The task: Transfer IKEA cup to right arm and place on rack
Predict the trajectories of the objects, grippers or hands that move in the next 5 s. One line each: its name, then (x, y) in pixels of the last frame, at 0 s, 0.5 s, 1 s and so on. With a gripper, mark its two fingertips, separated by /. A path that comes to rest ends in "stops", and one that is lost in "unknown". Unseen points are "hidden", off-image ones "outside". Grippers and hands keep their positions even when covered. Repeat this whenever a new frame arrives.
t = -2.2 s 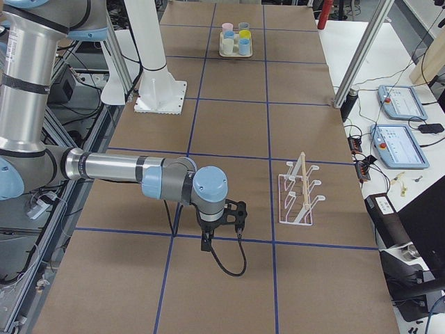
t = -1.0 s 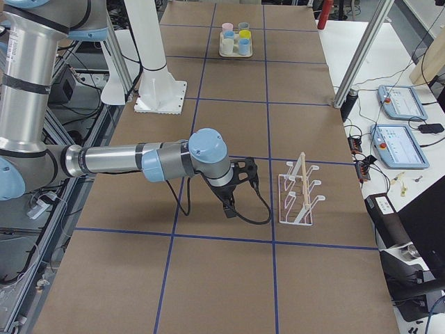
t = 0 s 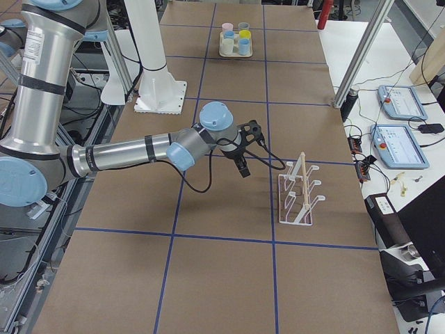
grey cup: (244, 29) (244, 29) (244, 29) (244, 29) (244, 29) (244, 29) (248, 23) (255, 14) (255, 11) (246, 14) (240, 27)
robot's left gripper: outside outside/(253, 2) (258, 12)/(250, 17) (252, 21)/(245, 25) (250, 23)/(244, 27) (248, 26)/(248, 26) (252, 21)/(252, 21) (260, 9)/(260, 9) (259, 2)/(259, 2) (249, 11)/(248, 11) (245, 24)/(245, 24)
robot's right gripper: (239, 153)/(247, 172) (235, 126)/(244, 142) (229, 119)/(239, 135) (229, 118)/(238, 135) (229, 118)/(238, 135) (229, 119)/(238, 135) (233, 113)/(243, 129) (240, 98)/(251, 112) (240, 81)/(253, 93) (227, 70)/(240, 79) (216, 63)/(231, 71)

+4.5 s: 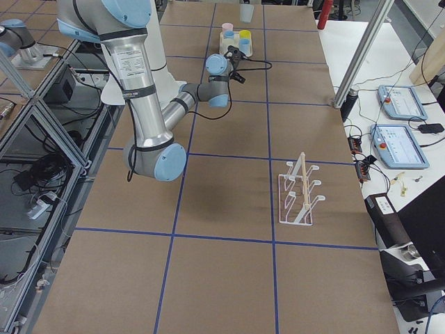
grey cup: (246, 13) (240, 26) (234, 37) (228, 44) (225, 47) (225, 49) (225, 51) (225, 52) (233, 62) (245, 76) (259, 91)
robot's left gripper: (249, 11)/(249, 11) (245, 24)/(245, 24) (235, 39)/(235, 39) (227, 47)/(227, 47) (227, 51)/(227, 51) (227, 53)/(227, 53) (227, 53)/(227, 53) (227, 53)/(227, 52) (231, 52)/(229, 45) (241, 39)/(238, 36) (247, 16)/(241, 18)
robot's right gripper: (228, 71)/(241, 79) (216, 63)/(231, 71) (215, 61)/(230, 67) (215, 59)/(231, 65) (216, 58)/(231, 64) (216, 57)/(230, 63) (217, 58)/(230, 63) (217, 59)/(228, 63) (218, 60)/(229, 65) (228, 76)/(238, 80) (250, 98)/(260, 101)

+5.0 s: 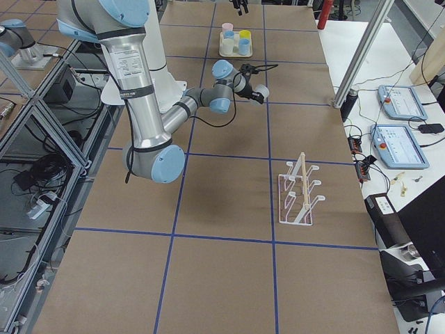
grey cup: (261, 93) (282, 111) (302, 130) (318, 149) (330, 167) (325, 172) (320, 178) (318, 181) (317, 183) (315, 186) (314, 189)
robot's left gripper: (247, 14)/(241, 16) (249, 2)/(243, 6) stops
robot's right gripper: (252, 99)/(262, 102) (270, 114)/(283, 111) (296, 135)/(311, 127) (322, 157)/(336, 146) (327, 173)/(341, 162) (320, 179)/(334, 169) (317, 183)/(330, 174) (315, 187)/(328, 177) (314, 188)/(327, 179) (312, 189)/(326, 179) (310, 182)/(328, 170)

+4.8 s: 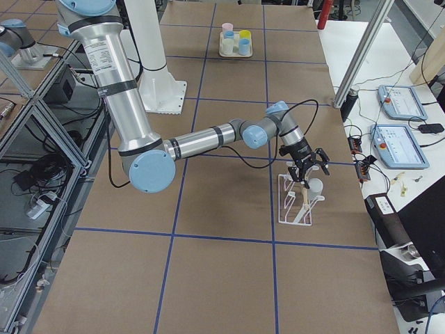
robot's left gripper: (247, 1)/(241, 5) (247, 1)/(241, 6) (249, 0)/(243, 6) (249, 6)/(243, 11) (249, 17)/(245, 22) (249, 25)/(246, 30) (250, 29)/(248, 32) (250, 32)/(249, 33) (249, 33)/(248, 35) (249, 33)/(249, 33) (253, 26)/(253, 26)
robot's right gripper: (309, 188)/(327, 176) (307, 168)/(325, 155) (288, 141)/(308, 133) (263, 107)/(280, 109) (248, 93)/(264, 99) (246, 93)/(262, 98) (246, 93)/(262, 98) (246, 92)/(262, 98) (247, 93)/(262, 98) (246, 92)/(262, 97) (241, 89)/(256, 94)

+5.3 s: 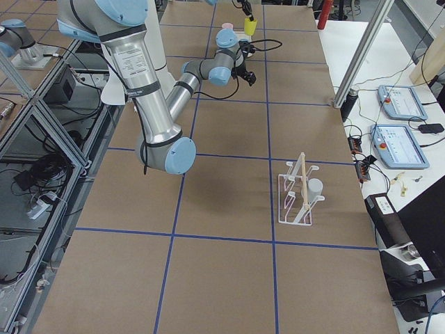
yellow cup: (250, 26) (245, 30) (240, 35) (234, 41) (227, 47) (226, 49) (227, 50) (228, 51) (230, 54) (246, 68) (263, 82)
robot's left gripper: (253, 22)/(253, 22) (252, 20)/(252, 20) (241, 35)/(241, 35) (232, 43)/(232, 43) (228, 48)/(228, 48) (228, 50)/(228, 50) (229, 51)/(229, 51) (229, 51)/(229, 50) (235, 46)/(233, 44) (248, 34)/(246, 38) (255, 15)/(250, 22)
robot's right gripper: (236, 80)/(251, 85) (226, 68)/(241, 73) (217, 60)/(231, 66) (218, 59)/(232, 65) (217, 57)/(232, 62) (218, 56)/(232, 61) (219, 56)/(231, 60) (220, 54)/(230, 58) (222, 57)/(233, 61) (239, 73)/(249, 76) (258, 90)/(268, 90)

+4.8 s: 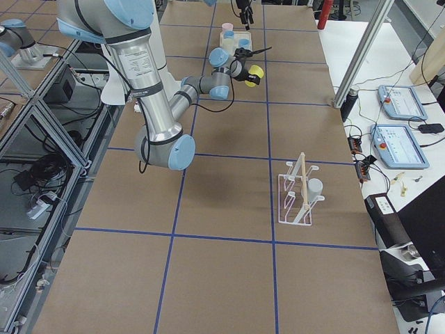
yellow cup: (254, 76) (273, 89) (293, 101) (307, 117) (315, 137) (322, 157) (322, 161) (321, 165) (318, 167) stops
robot's left gripper: (253, 24)/(249, 30) (255, 9)/(249, 17) (250, 11)/(246, 17) stops
robot's right gripper: (249, 82)/(259, 84) (266, 96)/(278, 94) (288, 110)/(302, 103) (307, 126)/(322, 116) (316, 144)/(330, 135) (320, 165)/(334, 156) (320, 170)/(333, 161) (318, 173)/(331, 164) (315, 175)/(328, 166) stops

